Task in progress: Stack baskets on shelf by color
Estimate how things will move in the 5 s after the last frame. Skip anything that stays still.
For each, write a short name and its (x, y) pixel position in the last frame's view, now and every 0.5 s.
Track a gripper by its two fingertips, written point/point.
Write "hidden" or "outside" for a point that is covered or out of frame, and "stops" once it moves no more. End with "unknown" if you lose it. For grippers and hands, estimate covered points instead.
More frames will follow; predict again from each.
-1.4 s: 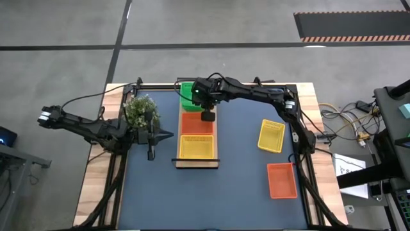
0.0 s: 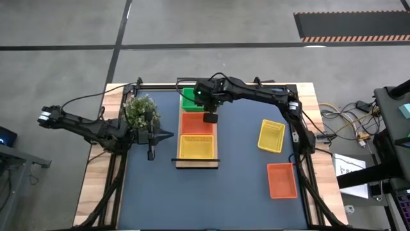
yellow plastic basket: (272, 136) (272, 136) (272, 136) (272, 136) (272, 136) (272, 136) (270, 132) (251, 126) (227, 122) (205, 131) (195, 139)
robot's right gripper: (205, 106)/(205, 104) (206, 128)/(206, 127) (229, 145)/(229, 145) (247, 143)/(247, 143) (256, 134)/(260, 133) (255, 135)/(261, 133) (256, 135)/(257, 135) (248, 130)/(248, 130) (224, 134)/(224, 134) (204, 144)/(204, 144) (197, 151)/(197, 151)

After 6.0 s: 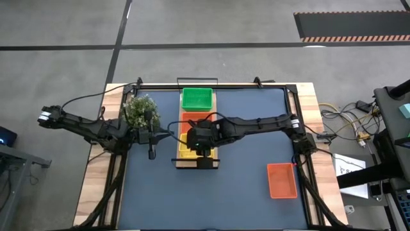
robot's left gripper: (174, 133)/(174, 133) (174, 133)/(174, 133) (174, 133)/(174, 133) (174, 133)/(174, 133) (174, 133)/(174, 133) (174, 133)/(174, 133) (174, 133)/(174, 133) (175, 134)/(175, 134) (172, 139)/(172, 139) (173, 147)/(173, 147) (178, 151)/(178, 151)
robot's right gripper: (195, 149)/(195, 145) (193, 148)/(193, 148) (191, 149)/(191, 149) (192, 150)/(192, 150) (191, 148)/(191, 148) (194, 152)/(194, 147) (199, 148)/(199, 143) (221, 146)/(221, 144) (219, 145)/(219, 145) (213, 142)/(213, 142) (212, 141)/(212, 141)

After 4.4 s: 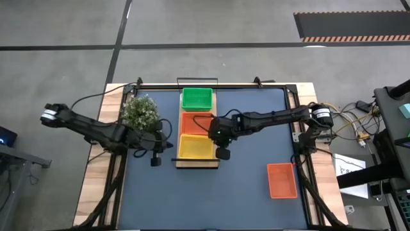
orange plastic basket: (282, 180) (282, 180) (282, 180) (282, 180) (282, 180) (282, 180) (280, 180) (275, 178) (265, 168) (258, 156) (243, 134)
robot's left gripper: (172, 146)/(172, 146) (177, 151)/(177, 151) (179, 152)/(179, 152) (176, 148)/(176, 148) (174, 132)/(174, 132) (175, 131)/(175, 131) (176, 131)/(176, 131) (176, 129)/(176, 129) stops
robot's right gripper: (213, 143)/(213, 143) (212, 141)/(212, 141) (213, 141)/(213, 141) (230, 143)/(230, 143) (254, 177)/(254, 177) (264, 187)/(269, 184) (263, 187)/(270, 182) (264, 185)/(267, 183) (256, 180)/(256, 180) (253, 175)/(253, 175) (246, 147)/(246, 147)

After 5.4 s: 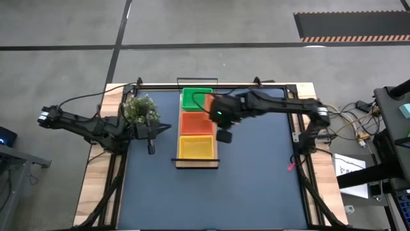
orange plastic basket: (221, 107) (203, 113) (201, 114) (197, 115) (196, 117) (196, 119) (197, 121) stops
robot's left gripper: (172, 126)/(172, 126) (170, 126)/(170, 126) (170, 126)/(170, 126) (170, 127)/(170, 127) (169, 126)/(169, 126) (169, 126)/(169, 126) (169, 126)/(169, 126) (168, 136)/(168, 136) (161, 136)/(161, 136) (153, 133)/(153, 133) (157, 135)/(157, 135)
robot's right gripper: (216, 123)/(216, 123) (202, 125)/(202, 125) (201, 125)/(201, 125) (196, 129)/(196, 129) (196, 129)/(196, 129) (196, 131)/(196, 128) (197, 130)/(197, 126) (197, 135)/(197, 133) (205, 136)/(205, 135) (225, 125)/(225, 123) (245, 122)/(245, 121)

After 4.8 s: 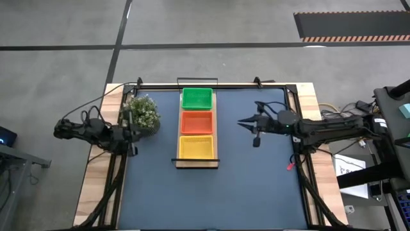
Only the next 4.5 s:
robot's left gripper: (155, 134)/(155, 134) (161, 137)/(161, 137) stops
robot's right gripper: (237, 122)/(237, 121) (255, 124)/(255, 123) (267, 121)/(267, 120) (261, 125)/(261, 124) stops

